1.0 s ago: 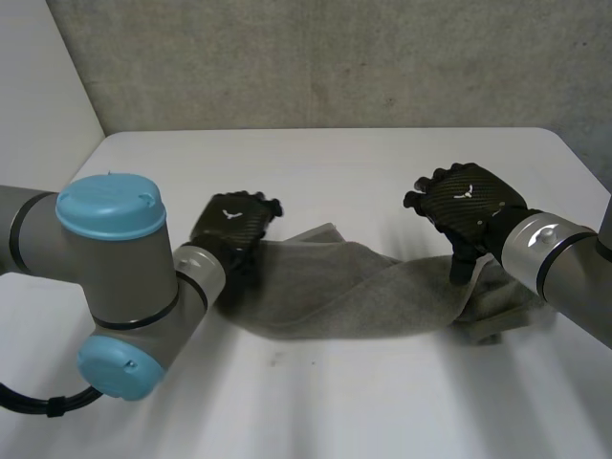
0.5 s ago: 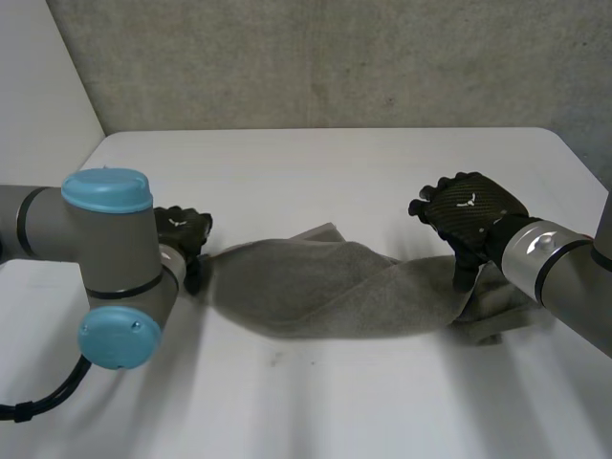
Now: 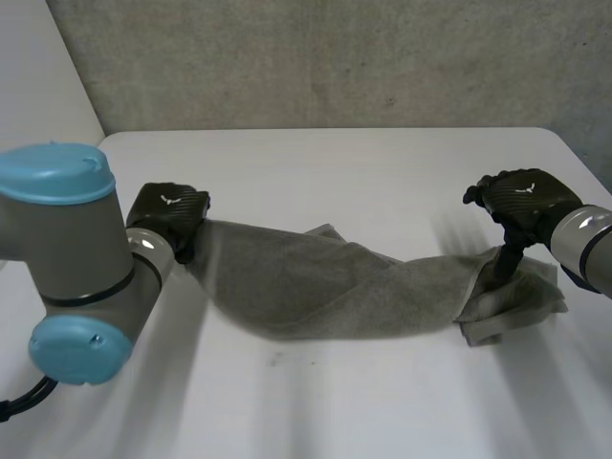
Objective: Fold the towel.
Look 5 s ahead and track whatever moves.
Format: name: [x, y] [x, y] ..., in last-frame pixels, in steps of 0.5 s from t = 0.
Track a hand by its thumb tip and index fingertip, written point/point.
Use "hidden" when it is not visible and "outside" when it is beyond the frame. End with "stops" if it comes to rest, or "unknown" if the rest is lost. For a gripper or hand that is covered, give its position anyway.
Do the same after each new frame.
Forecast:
gray towel: [364, 285] [349, 273] [342, 241] [335, 208] [327, 228] [292, 186] [273, 201] [361, 255] [355, 244] [348, 233] [342, 224]
left robot hand: [190, 257]/[205, 219] [188, 230]/[205, 182] [194, 210]/[209, 170] [200, 190]/[213, 158] [188, 199]/[205, 156] [201, 107]/[229, 51] [155, 122]/[174, 61] [145, 207]/[161, 176] [159, 219]/[171, 191] [172, 232]/[182, 207] [170, 241]/[179, 217]
right robot hand: [500, 277]/[466, 201] [391, 291]/[356, 224] [406, 267]/[378, 216] [421, 243]/[401, 208] [448, 290]/[427, 216] [429, 307]/[429, 239] [479, 199]/[477, 175] [582, 204]/[553, 178] [532, 230]/[507, 204] [482, 257]/[461, 231] [467, 277]/[454, 248]

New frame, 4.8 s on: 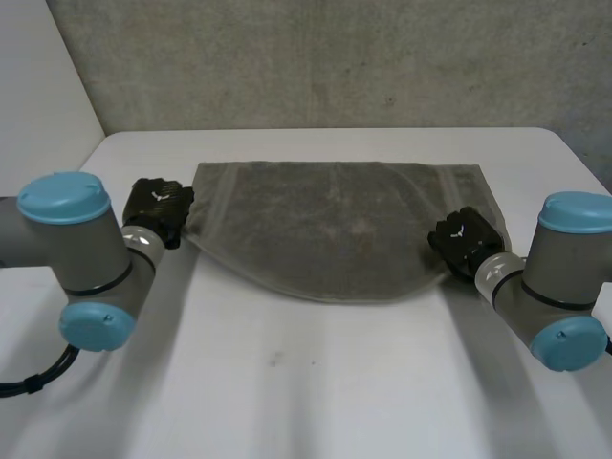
gray towel: [344, 227] [338, 221] [338, 240] [339, 249] [341, 258] [342, 261] [346, 261] [426, 274] [356, 277] [349, 277] [328, 278]
left robot hand: [180, 240]/[188, 216] [156, 242]/[164, 219] [148, 275]/[160, 251] [160, 258]/[173, 223] [171, 240]/[186, 195] [169, 259]/[193, 193] [165, 278]/[194, 197] [164, 280]/[190, 199] [162, 279]/[189, 196] [192, 263]/[224, 176] [193, 272]/[223, 183]
right robot hand: [452, 273]/[433, 247] [490, 283]/[486, 250] [523, 295]/[511, 277] [510, 267]/[492, 239] [496, 240]/[474, 201] [514, 275]/[489, 225] [537, 298]/[517, 257] outside [328, 249]/[305, 214] [359, 297]/[313, 222] [314, 307]/[275, 252]

